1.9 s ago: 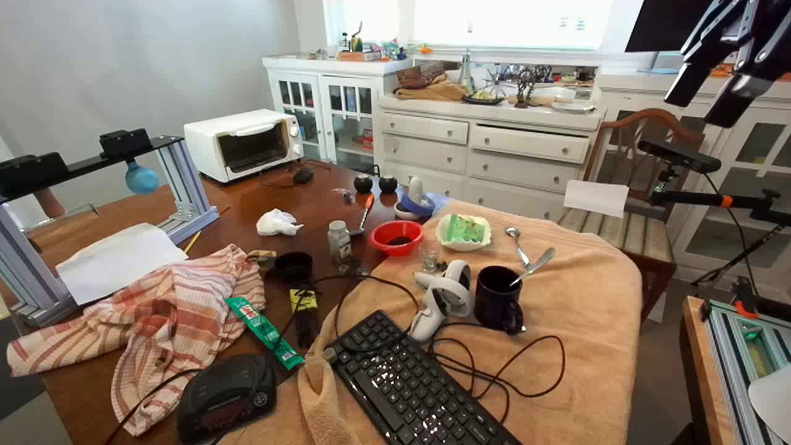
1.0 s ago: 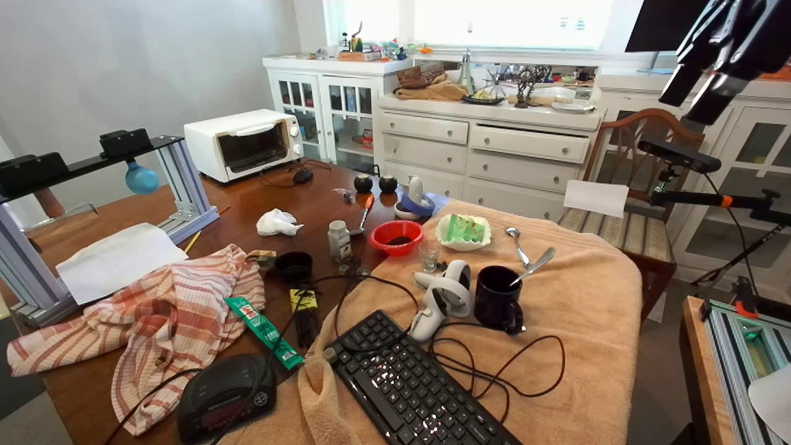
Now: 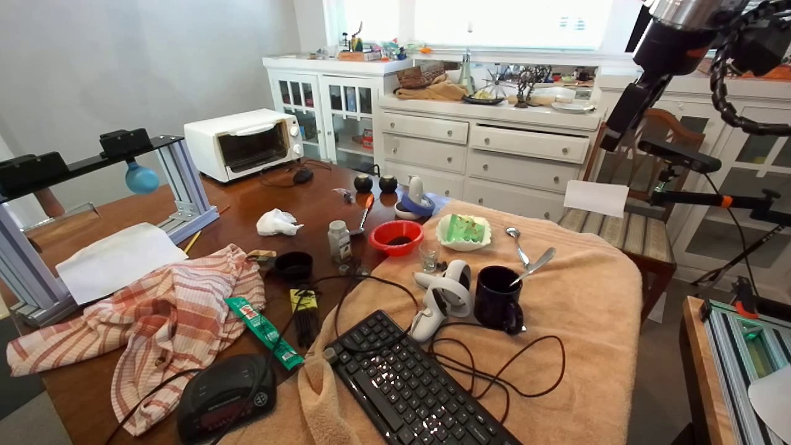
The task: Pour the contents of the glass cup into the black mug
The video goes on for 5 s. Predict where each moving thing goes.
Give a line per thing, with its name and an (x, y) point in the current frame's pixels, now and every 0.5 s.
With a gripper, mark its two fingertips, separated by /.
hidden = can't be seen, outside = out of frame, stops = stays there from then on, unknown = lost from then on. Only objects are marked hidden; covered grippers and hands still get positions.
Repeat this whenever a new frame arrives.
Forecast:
gripper: (627, 128)/(606, 149) (626, 127)/(606, 148) (592, 129)/(578, 152) (523, 150)/(519, 172) (481, 177)/(479, 200) (478, 189)/(475, 210) (460, 215)/(459, 236) (458, 218)/(461, 239) (459, 222)/(464, 242) (455, 223)/(458, 244) (464, 245)/(463, 273)

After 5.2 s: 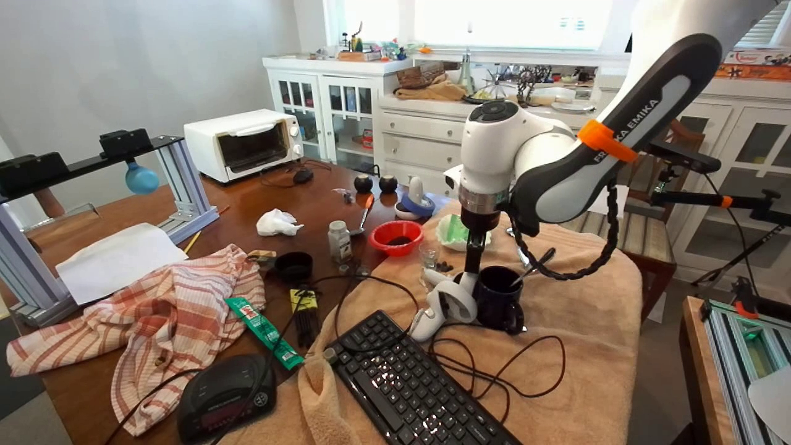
small clear glass cup: (429, 258) (429, 258) (429, 258) (429, 258) (429, 258) (429, 258) (429, 258) (431, 253) (449, 252) (476, 253) (502, 254)
gripper: (476, 241)/(472, 271) (478, 227)/(469, 255) (463, 220)/(452, 246) (447, 234)/(439, 260) (439, 236)/(434, 263) (431, 240)/(428, 266) (425, 252)/(423, 268) (426, 251)/(424, 266) (434, 229)/(431, 244) (460, 226)/(456, 241) (496, 246)/(491, 262)

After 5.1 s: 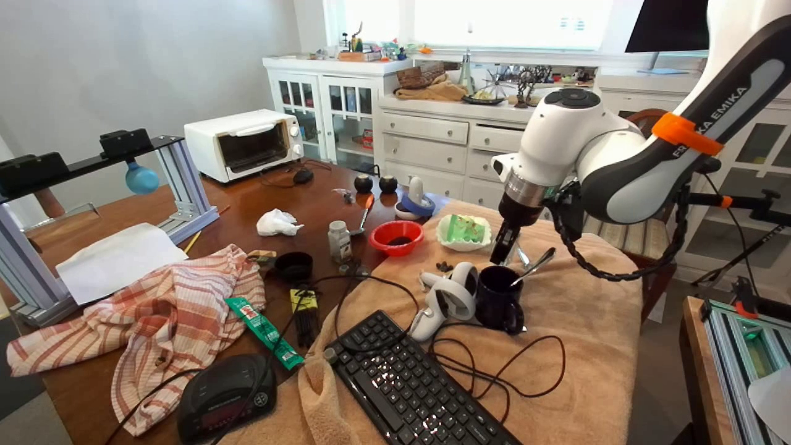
small clear glass cup: (506, 255) (514, 254) (510, 250) (504, 240) (503, 242) (511, 244) (517, 240) hidden hidden hidden hidden
gripper: (499, 247)/(494, 262) (511, 247)/(501, 260) (510, 239)/(499, 253) (505, 228)/(491, 243) (503, 229)/(489, 244) (518, 230)/(501, 246) (542, 203)/(521, 221) (517, 201)/(500, 220) (497, 206)/(481, 225) (500, 207)/(483, 225) (534, 201)/(512, 218)

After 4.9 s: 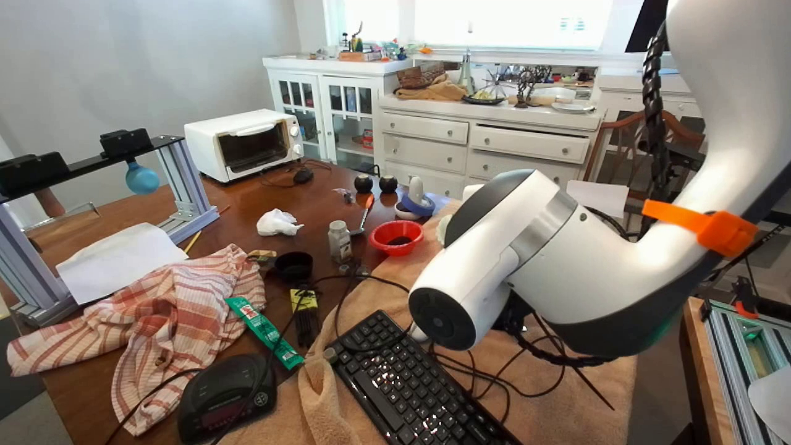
small clear glass cup: hidden hidden hidden (522, 221) (526, 223) (520, 225) (522, 219) (514, 219) (499, 220) stops
gripper: (528, 200)/(507, 218) (535, 207)/(513, 223) (525, 205)/(504, 220) (524, 210)/(503, 224) (535, 211)/(513, 222) (529, 213)/(506, 224) (534, 205)/(511, 214) (528, 206)/(506, 215) (511, 204)/(491, 213) (506, 208)/(486, 216) (513, 208)/(493, 215)

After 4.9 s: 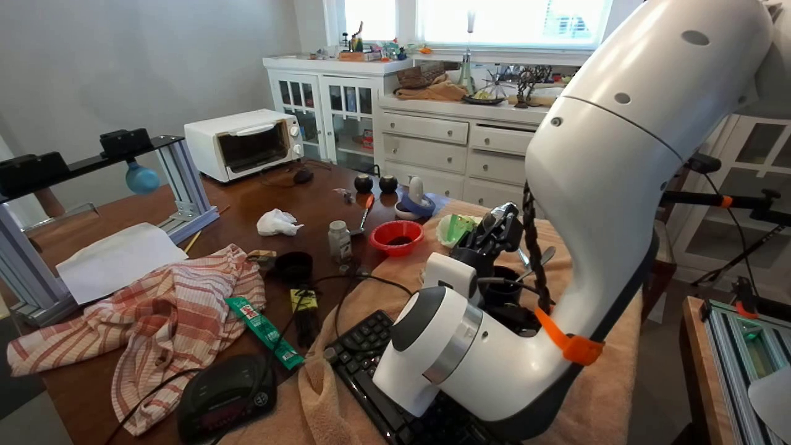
small clear glass cup: (493, 224) (503, 226) (494, 232) hidden hidden hidden hidden (467, 234) (466, 263) (471, 271) (473, 275)
gripper: (510, 207)/(490, 215) (520, 213)/(500, 221) (508, 218)/(485, 226) (492, 210)/(469, 220) (478, 188)/(456, 200) (465, 187)/(447, 199) (465, 212)/(451, 225) (469, 225)/(455, 238) (468, 259)/(455, 272) (476, 263)/(462, 274) (482, 254)/(466, 262)

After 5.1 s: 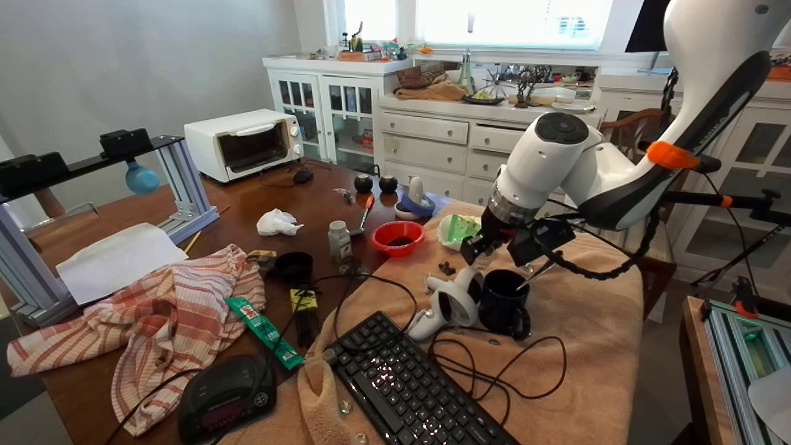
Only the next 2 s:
gripper: (484, 254)/(467, 262) (499, 259)/(481, 266) (503, 262)/(484, 268) (512, 260)/(480, 269) (525, 248)/(489, 258)

